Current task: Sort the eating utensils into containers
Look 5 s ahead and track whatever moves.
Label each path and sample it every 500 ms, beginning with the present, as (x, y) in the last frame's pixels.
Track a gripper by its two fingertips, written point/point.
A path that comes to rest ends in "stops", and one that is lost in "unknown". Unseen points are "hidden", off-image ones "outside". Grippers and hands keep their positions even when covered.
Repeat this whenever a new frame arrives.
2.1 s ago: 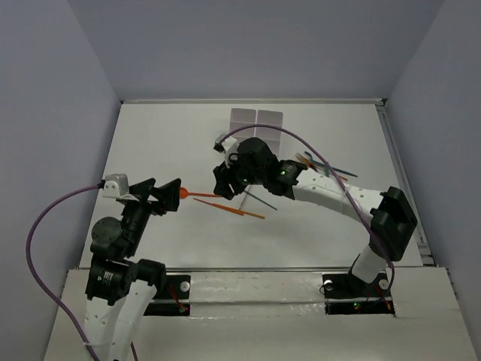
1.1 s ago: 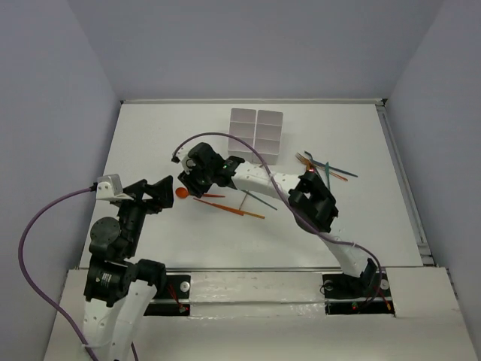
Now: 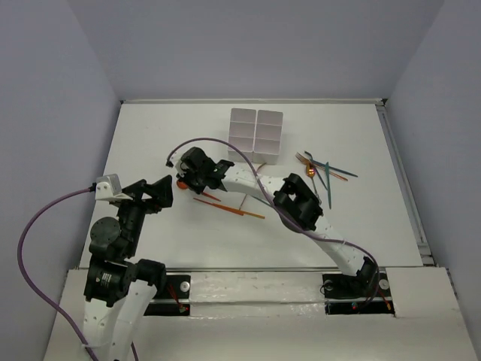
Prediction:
orange plastic spoon: (197, 191) (211, 154) (230, 98) (233, 105) (241, 91) (240, 109) (235, 121) stops
shiny metal spoon: (313, 183) hidden (313, 183) hidden hidden hidden (313, 183) (313, 183) (313, 183) (312, 183) (302, 176)
right gripper: (194, 190)/(198, 193) (211, 156)/(214, 159) (229, 101)/(234, 100) (232, 108)/(236, 106) (239, 95)/(244, 94) (240, 106)/(245, 109) (252, 108)/(258, 121) (294, 166)/(302, 168) (308, 183)/(317, 185) (310, 180)/(315, 181) (301, 173)/(305, 174)

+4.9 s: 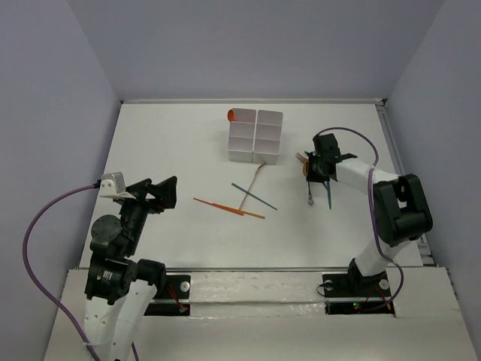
shiny metal spoon: (308, 183) (281, 150) (247, 96) (241, 93) (241, 97) (241, 123) (244, 122) (247, 124) stops
right gripper: (307, 180)/(310, 180) (279, 147)/(283, 150) (245, 93)/(249, 96) (239, 90)/(243, 92) (238, 93)/(243, 96) (240, 108)/(250, 113) (253, 156)/(261, 166) (253, 181)/(263, 185) (252, 182)/(261, 184) (255, 183)/(260, 184) (258, 184)/(263, 185)

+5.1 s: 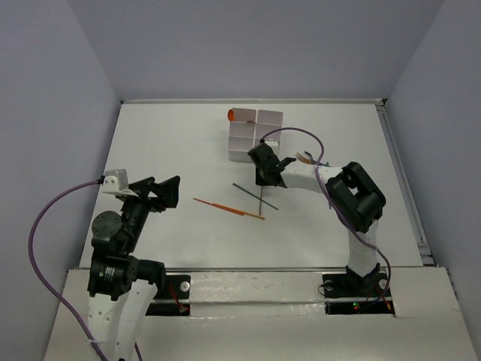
thin metal fork: (262, 189) (267, 147) (273, 106) (273, 88) (268, 98) (262, 117) (256, 121) stops
teal plastic knife: (328, 185) (328, 185) (328, 185) (328, 185) (328, 185) (328, 185) (328, 185) (328, 185) (328, 183) (327, 173) (276, 138)
left gripper: (154, 178)/(180, 177) (155, 178)/(181, 177) (157, 178)/(182, 177) (158, 177)/(183, 176) (158, 177)/(184, 176) (158, 177)/(183, 176) (159, 177)/(185, 178) (162, 179)/(187, 181) stops
right gripper: (259, 184)/(264, 185) (264, 148)/(269, 149) (269, 112)/(274, 113) (269, 96)/(273, 97) (265, 102)/(271, 104) (278, 127)/(287, 130) (310, 162)/(319, 166) (325, 180)/(333, 184) (325, 179)/(331, 181) (325, 171)/(330, 173) (274, 137)/(278, 139)

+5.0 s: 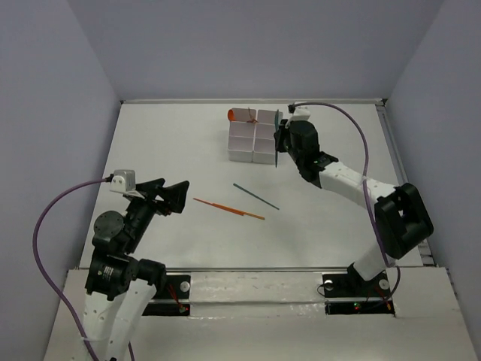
teal plastic knife: (277, 138) (243, 115) (231, 110) (232, 116) (234, 121) stops
dark blue plastic fork: hidden hidden (316, 169) (316, 169) (316, 169) hidden (316, 169) (312, 171) (301, 174) (286, 169) (283, 152)
copper fork: hidden hidden hidden hidden hidden hidden (319, 167) (317, 169) (312, 172) (307, 174) (314, 179)
right gripper: (274, 138)/(279, 139) (241, 117)/(246, 117) (229, 116)/(234, 116) (232, 116)/(238, 116) (258, 132)/(266, 135) (299, 165)/(307, 167) (312, 172)/(321, 173) (309, 175)/(317, 176) (299, 176)/(303, 177) (285, 172)/(288, 174) (282, 156)/(284, 158)

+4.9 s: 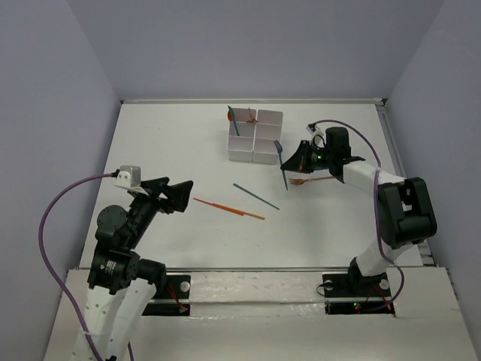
dark blue plastic fork: (282, 164) (283, 118) (272, 97) (269, 96) (266, 112) (262, 121) stops
copper fork: (314, 179) (314, 179) (314, 179) (314, 179) (314, 179) (314, 179) (314, 179) (314, 179) (314, 179) (311, 178) (294, 195)
right gripper: (281, 167)/(283, 169) (281, 122)/(284, 125) (270, 102)/(273, 104) (266, 99)/(271, 101) (264, 110)/(271, 113) (274, 110)/(281, 114) (300, 147)/(308, 149) (311, 173)/(320, 171) (308, 181)/(315, 177) (301, 181)/(305, 178) (288, 189)/(293, 188)

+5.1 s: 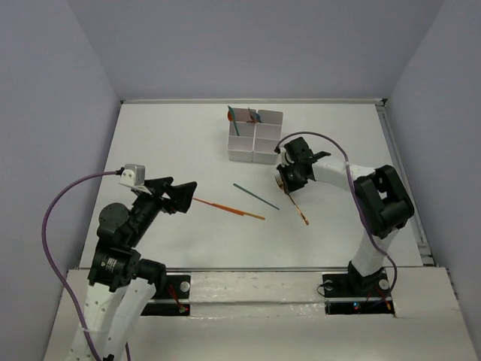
copper fork: (291, 199) (292, 199) (298, 167) (278, 117) (265, 91) (263, 107) (258, 117) stops
left gripper: (172, 178)/(197, 182) (171, 178)/(195, 182) (171, 177)/(195, 181) (168, 176)/(193, 179) (167, 175)/(192, 177) (167, 175)/(192, 177) (167, 175)/(192, 177) (166, 177)/(191, 181) (173, 182)/(195, 192) (173, 185)/(196, 196) (174, 186)/(196, 196)
right gripper: (286, 191)/(290, 190) (287, 191)/(292, 190) (297, 163)/(301, 163) (276, 113)/(281, 114) (263, 91)/(267, 91) (263, 103)/(268, 105) (276, 108)/(283, 113) (318, 149)/(328, 153) (317, 160)/(328, 160) (324, 160)/(338, 159) (323, 161)/(338, 160)

